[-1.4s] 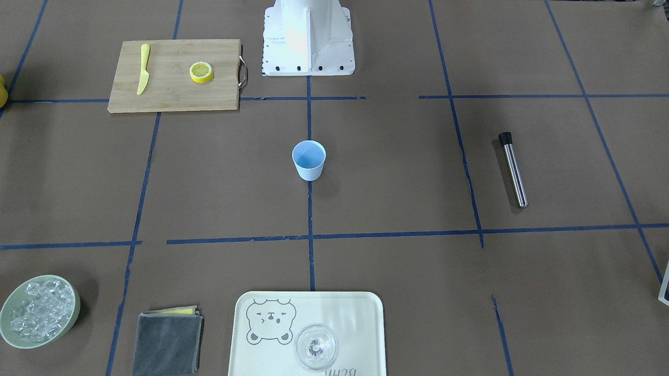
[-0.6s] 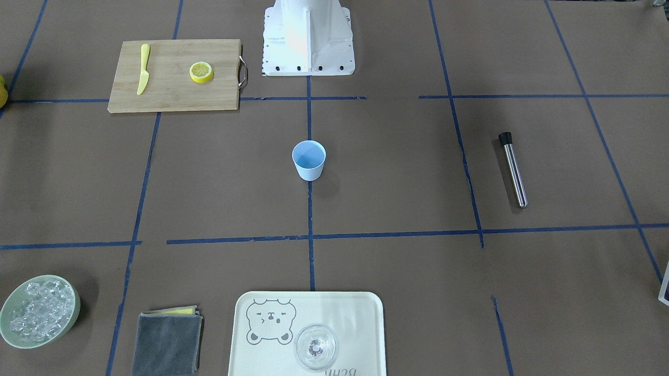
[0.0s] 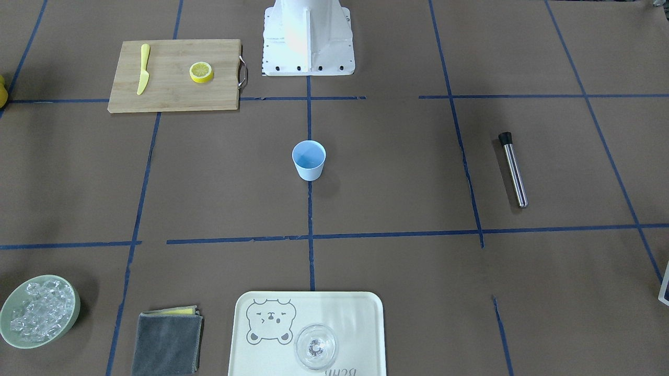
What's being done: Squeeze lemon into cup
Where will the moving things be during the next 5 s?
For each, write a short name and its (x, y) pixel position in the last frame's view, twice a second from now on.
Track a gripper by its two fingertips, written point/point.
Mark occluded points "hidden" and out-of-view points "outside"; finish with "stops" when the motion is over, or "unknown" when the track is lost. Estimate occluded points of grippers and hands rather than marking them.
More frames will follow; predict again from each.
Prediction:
robot's right gripper: outside (64, 116)/(23, 128) (156, 98)/(121, 107) (205, 80)/(173, 85) (212, 71)/(180, 75) (210, 70)/(178, 73) (216, 72)/(184, 75) (216, 74)/(185, 77) (216, 74)/(186, 77) (215, 75)/(189, 77) (211, 77)/(194, 78)

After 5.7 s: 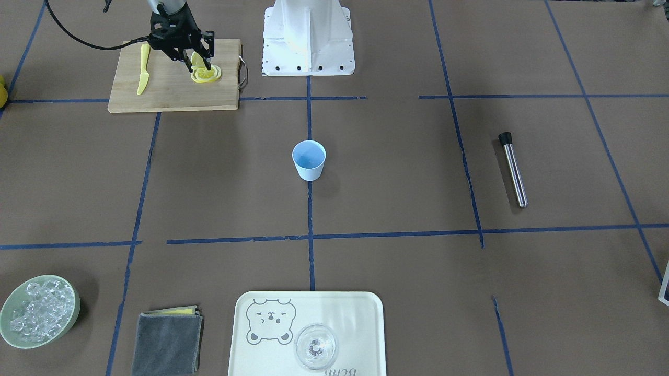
yellow lemon slice: (198, 61) (222, 70) (247, 79) (267, 98) (286, 121) (305, 143) (309, 158) stops
robot's left gripper: outside outside outside outside outside outside outside outside/(633, 143) (605, 172)/(571, 167) (563, 185)/(530, 181) (541, 189)/(508, 186)
robot's right gripper: (209, 71)/(194, 73) (216, 71)/(201, 73) (259, 87)/(241, 89) (304, 126)/(284, 126) (325, 155)/(304, 153) (322, 156)/(300, 155) (322, 155)/(295, 153) (311, 152)/(277, 150) (263, 148)/(224, 150) (257, 149)/(218, 151) (256, 149)/(218, 151)

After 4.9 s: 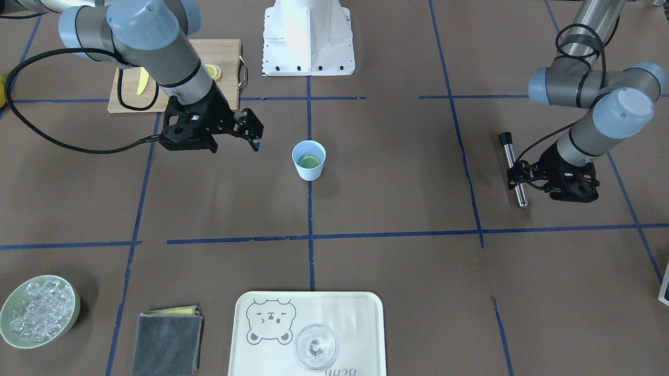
steel muddler with black tip: (513, 169) (513, 169) (513, 169) (514, 169) (514, 168) (493, 156) (478, 147) (404, 143) (370, 139) (350, 138) (330, 137)
robot's left gripper: (543, 189)/(510, 186) (534, 188)/(505, 185) (532, 189)/(507, 186) (525, 188)/(509, 187) (519, 187)/(509, 186) (507, 181)/(496, 179) (467, 166)/(455, 161) (402, 159)/(389, 151) (357, 144)/(342, 135) (342, 135)/(328, 128) (329, 136)/(315, 130)
robot's right gripper: (256, 149)/(218, 151) (257, 149)/(219, 151) (257, 149)/(219, 151) (256, 149)/(218, 151) (223, 151)/(184, 152) (123, 155)/(82, 159) (58, 151)/(17, 155) (41, 151)/outside stops

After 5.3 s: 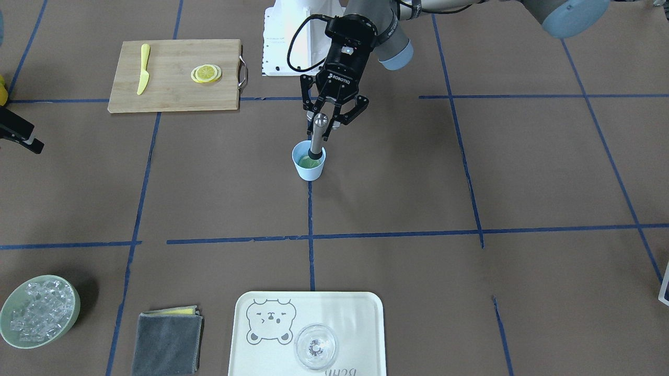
steel muddler with black tip: (318, 137) (312, 140) (307, 143) (307, 144) (306, 146) (306, 141) (305, 128) (304, 115) (338, 143) (401, 163) (463, 162)
robot's left gripper: (325, 139)/(311, 134) (317, 142)/(304, 137) (312, 148)/(299, 143) (311, 151)/(299, 147) (311, 151)/(299, 147) (309, 149)/(297, 144) (298, 122)/(285, 116) (299, 99)/(284, 92) (330, 150)/(317, 142) (425, 190)/(413, 182) (502, 182)/(491, 177)
robot's right gripper: (40, 150)/outside (41, 148)/(1, 152) (42, 148)/(2, 152) (42, 149)/(2, 152) (42, 149)/(2, 152) (42, 149)/(2, 152) (43, 148)/(3, 152) (43, 147)/(3, 150) (43, 144)/(2, 148) (42, 138)/(2, 142) (42, 135)/(2, 140)

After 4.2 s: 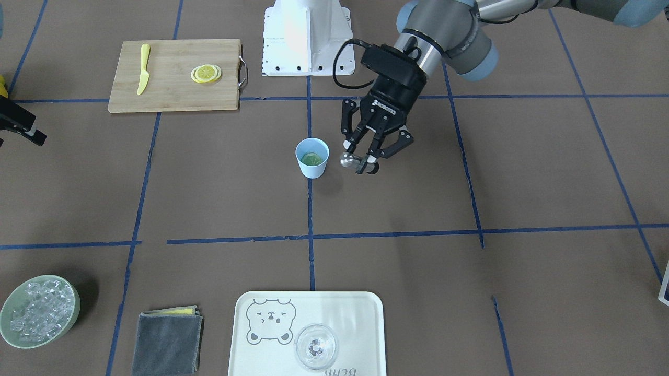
steel muddler with black tip: (359, 163) (421, 162) (483, 162) (508, 163) (517, 166) (523, 166) stops
robot's left gripper: (355, 171)/(342, 163) (457, 189)/(445, 182) (509, 181)/(498, 178) (526, 185)/(515, 185) (530, 185)/(519, 185) (532, 185)/(522, 184) (534, 182)/(523, 182) (534, 182)/(524, 182) (539, 181)/(520, 181) (547, 179)/(512, 177) (623, 175)/(582, 167)
robot's right gripper: (42, 142)/(2, 146) (42, 136)/(2, 141) (42, 135)/(2, 139) (42, 133)/(2, 138) (43, 132)/(3, 138) (44, 132)/(3, 137) (44, 131)/(4, 136) (43, 131)/(3, 136) (44, 130)/(4, 136) (43, 131)/(2, 136) (30, 136)/outside

